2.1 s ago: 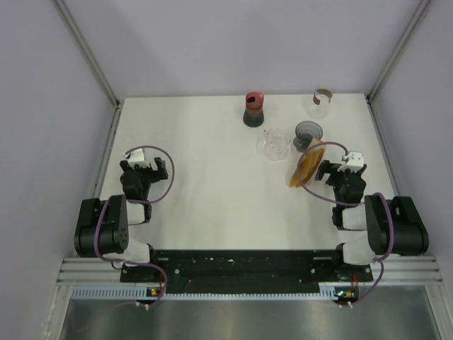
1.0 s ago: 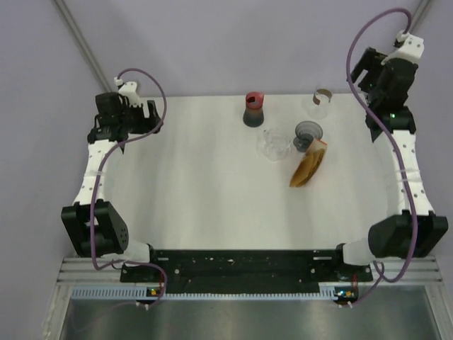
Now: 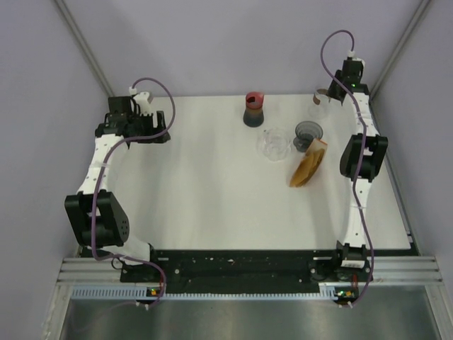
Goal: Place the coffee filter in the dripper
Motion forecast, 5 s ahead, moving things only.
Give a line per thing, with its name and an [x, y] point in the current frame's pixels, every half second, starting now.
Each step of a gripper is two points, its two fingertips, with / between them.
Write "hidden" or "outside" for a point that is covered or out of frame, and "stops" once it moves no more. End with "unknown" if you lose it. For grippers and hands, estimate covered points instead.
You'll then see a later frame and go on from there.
glass carafe with brown band: [320, 104] [323, 97] [229, 128] [233, 177] [228, 180] stops
clear dripper: [274, 144] [274, 144] [274, 144] [274, 144] [274, 144] [274, 144] [274, 144] [272, 144] [250, 145] [225, 148] hidden
robot's right gripper: [330, 94]/[335, 96] [336, 88]/[337, 88] [240, 104]/[240, 103] [233, 162]/[233, 162] [229, 165]/[229, 165] [223, 163]/[229, 155] [264, 124]/[280, 118] [263, 150]/[269, 146] [249, 148]/[249, 148] [222, 170]/[222, 169] [223, 170]/[223, 169]

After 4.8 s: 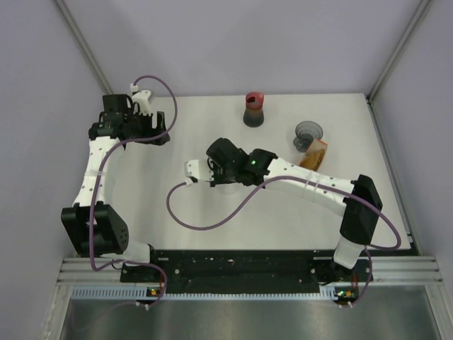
brown paper coffee filter: [306, 166] [306, 166] [306, 166] [306, 166] [306, 166] [306, 166] [306, 166] [307, 162] [301, 147] [271, 130] [255, 124]
robot's left gripper: [151, 135]/[170, 138] [151, 135]/[170, 138] [151, 135]/[170, 138] [152, 136]/[170, 139] [151, 136]/[170, 139] [152, 137]/[170, 140] [151, 137]/[170, 141] [151, 138]/[170, 141] [158, 119]/[178, 125] [226, 114]/[242, 136] [240, 116]/[251, 130]
robot's right gripper: [223, 170]/[223, 169] [223, 177]/[222, 160] [231, 136]/[244, 121] [316, 150]/[326, 153] [309, 156]/[316, 161] [313, 153]/[318, 155] [312, 160]/[315, 161] [314, 155]/[314, 155] [309, 124]/[309, 124] [271, 112]/[271, 112] [267, 109]/[267, 109]

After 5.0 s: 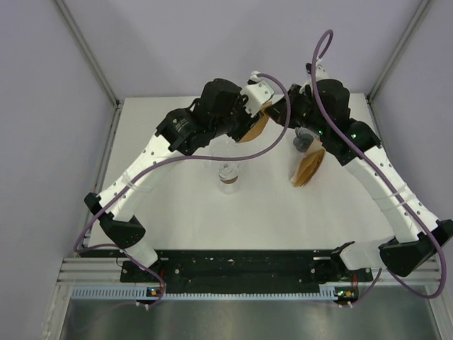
brown paper coffee filter: [255, 124] [244, 125] [237, 118] [227, 134] [225, 145] [226, 151] [230, 151] stops
robot's left gripper: [240, 115]/[249, 125] [238, 120]/[238, 120] [225, 112]/[225, 112] [209, 135]/[209, 135] [212, 153]/[212, 153] [210, 157]/[218, 159] [200, 137]/[223, 144] [183, 134]/[206, 138] [173, 133]/[196, 135] stops
robot's right gripper: [266, 109]/[266, 110] [254, 115]/[261, 117] [242, 122]/[242, 122] [239, 139]/[239, 139] [237, 151]/[240, 150] [235, 144]/[242, 144] [232, 135]/[235, 134] [243, 118]/[255, 116] [273, 91]/[292, 91] [259, 98]/[269, 101] [264, 101]/[265, 101]

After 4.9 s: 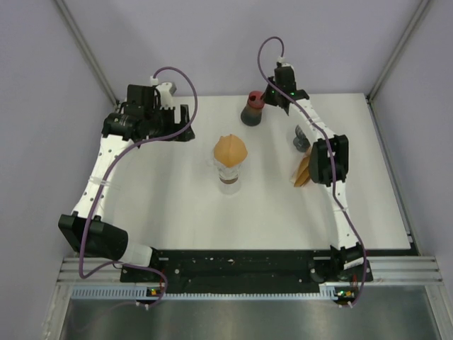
dark carafe with red top: [253, 109] [271, 135] [265, 170] stops
smoky grey dripper: [308, 135] [308, 135] [308, 135] [308, 135] [307, 134] [300, 128] [299, 126] [289, 115] [271, 143] [267, 152] [268, 152]
robot's left gripper: [171, 135]/[193, 136] [170, 134]/[192, 135] [170, 134]/[192, 135] [169, 134]/[192, 135] [167, 134]/[190, 134] [165, 133]/[187, 134] stops
robot's right gripper: [262, 99]/[263, 100] [279, 122]/[280, 122] [274, 157]/[274, 157] [272, 138]/[286, 139] [311, 110]/[328, 113] [314, 125]/[314, 125] [311, 121]/[311, 121] [306, 106]/[307, 106] [282, 144]/[283, 144] [280, 146]/[280, 146] [278, 146]/[285, 148]

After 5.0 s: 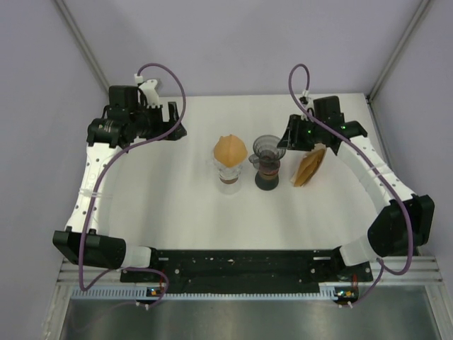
robot's right gripper: [278, 146]/[287, 147] [320, 139]/[329, 142] [306, 158]/[319, 162] [275, 142]/[289, 143] [279, 146]/[280, 146] [284, 148]/[286, 148] [274, 147]/[290, 149] [320, 144]/[327, 147] [306, 165]/[312, 168] [306, 165]/[309, 167] [310, 163]/[311, 163]

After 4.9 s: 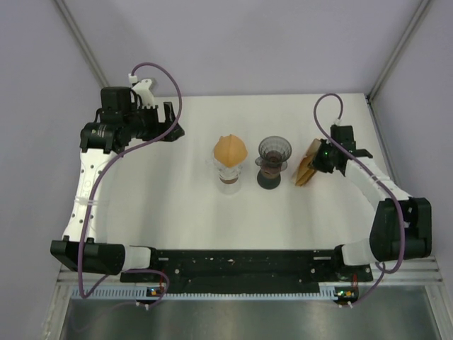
brown paper coffee filter: [308, 166] [320, 137] hidden hidden hidden hidden [282, 152] [281, 151] [279, 146] [280, 143] [277, 147]
robot's left gripper: [160, 131]/[183, 132] [162, 131]/[184, 132] [162, 131]/[184, 132] [162, 131]/[184, 132] [162, 131]/[184, 132] [166, 129]/[187, 131] [229, 120]/[246, 133] [268, 137]/[282, 153] [265, 138]/[275, 147] [258, 136]/[268, 145] [257, 140]/[268, 150]
robot's right gripper: [309, 165]/[309, 165] [320, 127]/[320, 127] [284, 142]/[284, 141] [291, 143]/[291, 143] [282, 150]/[281, 148] [273, 160]/[268, 144] [302, 130]/[321, 121] [293, 147]/[309, 151] [289, 146]/[304, 150] [289, 148]/[304, 152] [284, 153]/[300, 155]

